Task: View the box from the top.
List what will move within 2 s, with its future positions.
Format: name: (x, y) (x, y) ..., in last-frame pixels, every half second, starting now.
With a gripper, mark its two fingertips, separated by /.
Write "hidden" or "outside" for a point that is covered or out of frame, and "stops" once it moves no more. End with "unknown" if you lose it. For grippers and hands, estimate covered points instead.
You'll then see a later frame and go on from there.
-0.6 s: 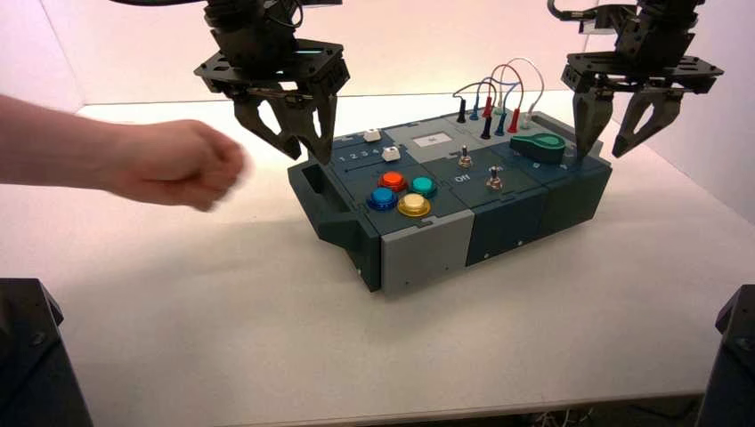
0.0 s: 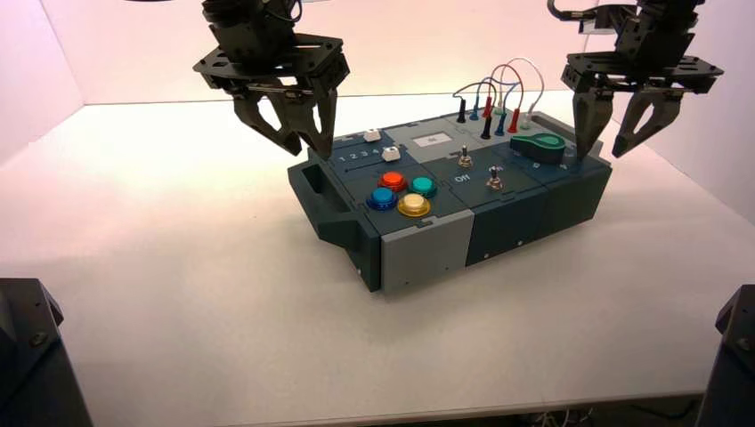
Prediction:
robot's left gripper: (277, 140)/(337, 150) (275, 109)/(337, 116) (284, 50)/(347, 50) (264, 45)/(323, 50) (259, 42)/(316, 49)
robot's right gripper: (566, 147)/(638, 147) (570, 120)/(643, 120) (514, 86)/(581, 76) (507, 1)/(580, 2) outside

